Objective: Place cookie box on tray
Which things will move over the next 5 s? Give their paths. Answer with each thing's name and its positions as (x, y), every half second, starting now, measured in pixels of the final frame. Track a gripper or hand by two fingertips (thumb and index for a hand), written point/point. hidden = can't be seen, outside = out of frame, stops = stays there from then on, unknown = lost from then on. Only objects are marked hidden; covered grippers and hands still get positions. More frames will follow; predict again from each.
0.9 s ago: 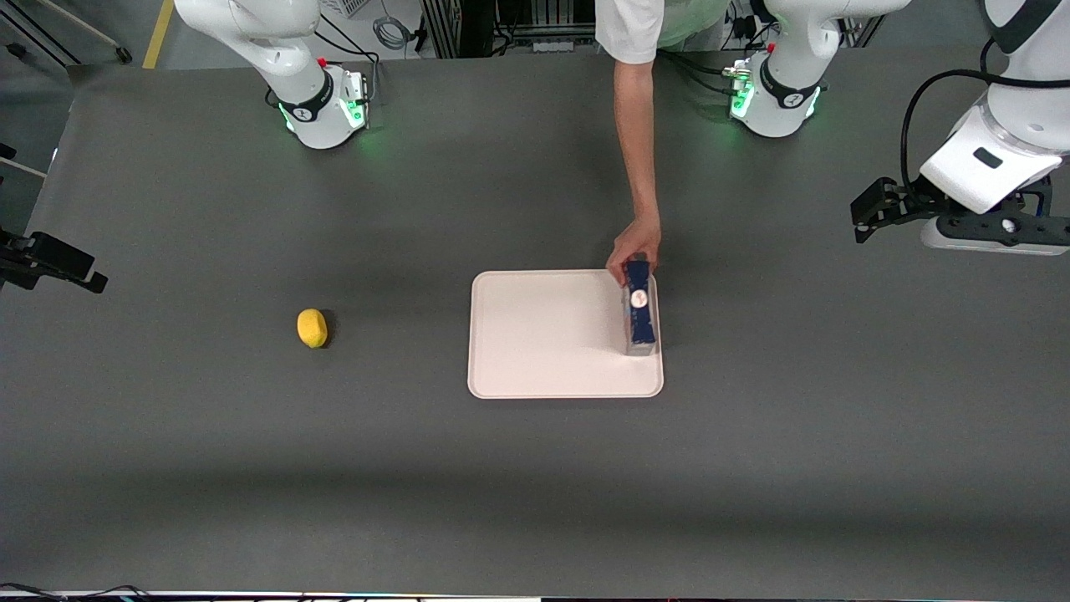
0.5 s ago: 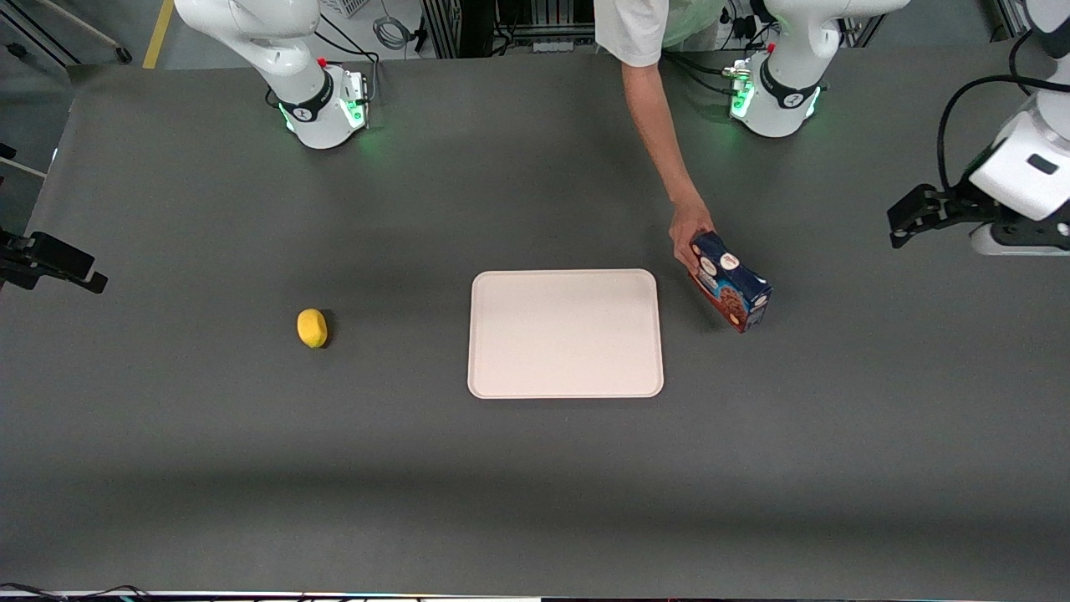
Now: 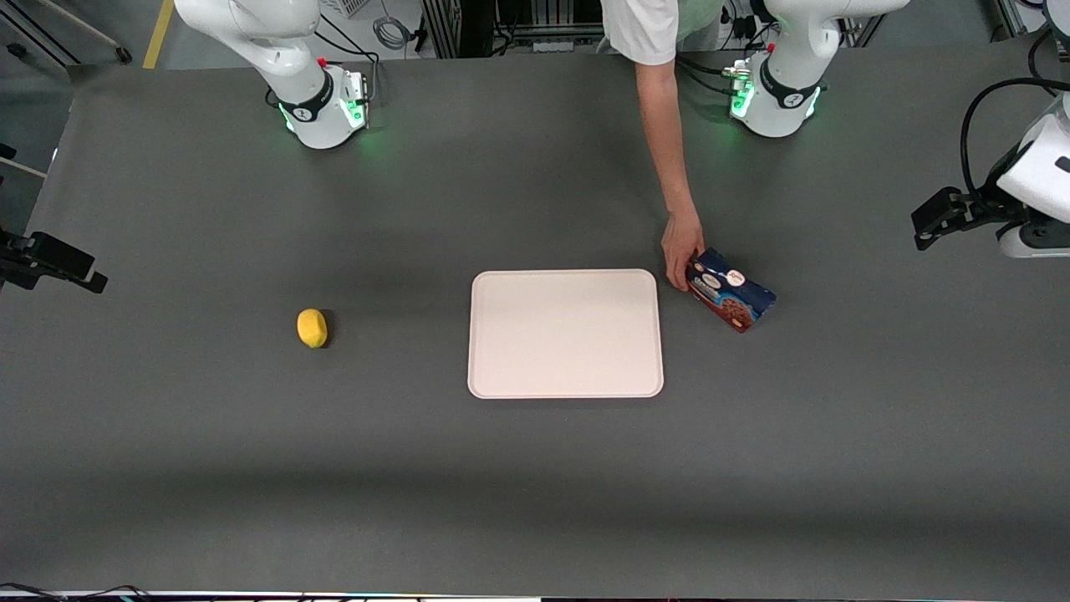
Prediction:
right gripper: (921, 249)/(915, 219) (921, 251)/(916, 222) (902, 245)/(897, 216) (895, 241)/(890, 213) (896, 241)/(891, 212) (894, 241)/(889, 212) (891, 239)/(888, 212) (880, 242)/(876, 218) (861, 250)/(856, 232) (840, 263)/(830, 251) (814, 275)/(803, 265)
human hand: (701, 259)/(687, 289) (690, 186)/(694, 214) (679, 147)/(679, 178) (667, 98)/(662, 130) (657, 18)/(644, 40) (680, 3)/(672, 18) (709, 7)/(704, 23) stops

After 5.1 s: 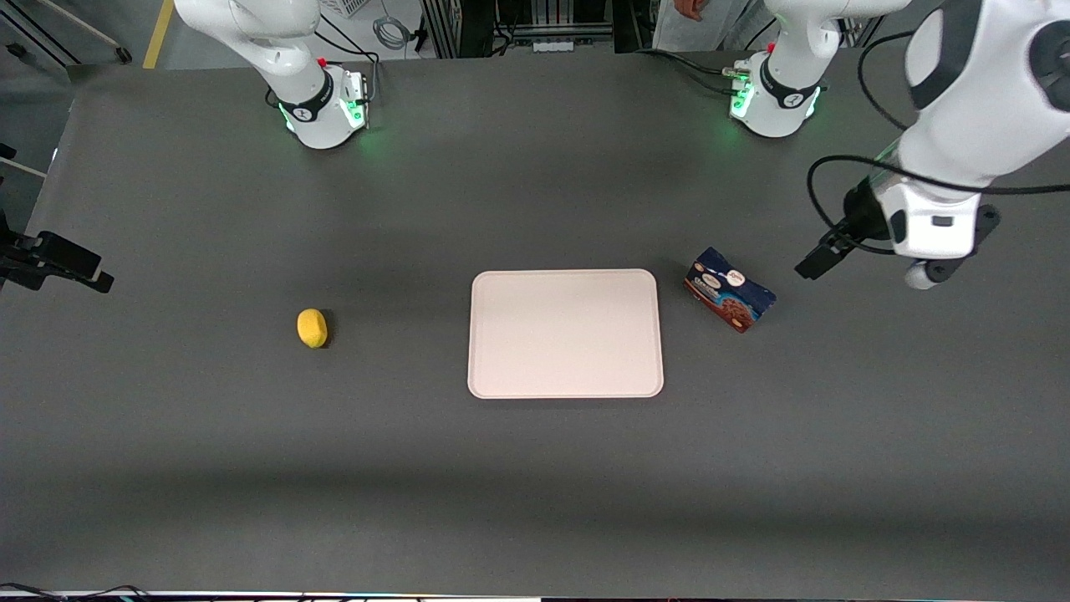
blue cookie box: (729, 289) (729, 289) (729, 289) (729, 289) (729, 289) (729, 291) (730, 299) (751, 300) (794, 277) (760, 263) (665, 269)
right gripper: (808, 278)/(797, 268) (741, 283)/(732, 274) (738, 292)/(732, 280) (725, 300)/(739, 283) (717, 297)/(737, 281) (718, 297)/(736, 282) (724, 300)/(741, 285) (744, 298)/(763, 283) (787, 274)/(807, 259) (749, 259)/(773, 247) (650, 263)/(679, 261)

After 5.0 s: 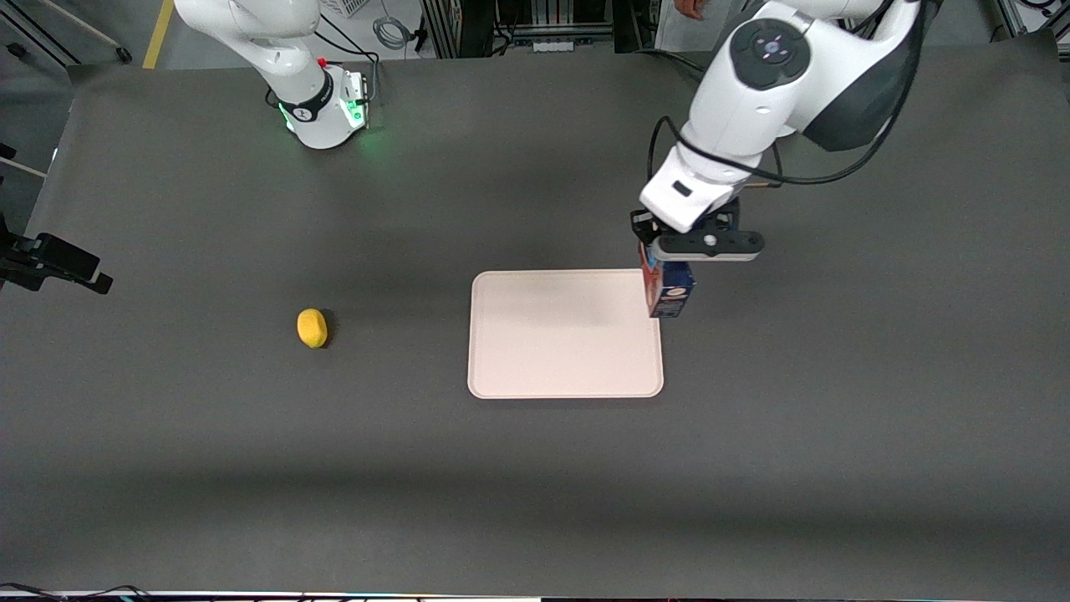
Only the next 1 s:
blue cookie box: (665, 269) (635, 298) (630, 326)
right gripper: (650, 263)/(679, 261) (620, 293)/(650, 294) (617, 323)/(644, 324)

